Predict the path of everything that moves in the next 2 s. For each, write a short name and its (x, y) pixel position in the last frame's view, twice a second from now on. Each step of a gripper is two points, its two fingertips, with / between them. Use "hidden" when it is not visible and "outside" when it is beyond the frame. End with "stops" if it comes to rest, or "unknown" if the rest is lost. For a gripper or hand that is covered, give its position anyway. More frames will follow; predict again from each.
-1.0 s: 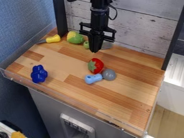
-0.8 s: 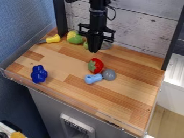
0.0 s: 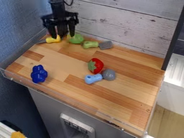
black robot gripper: (55, 38)/(72, 37) (53, 37)/(69, 38) (51, 38)/(66, 40) (50, 42)/(66, 42) (53, 45)/(65, 45)

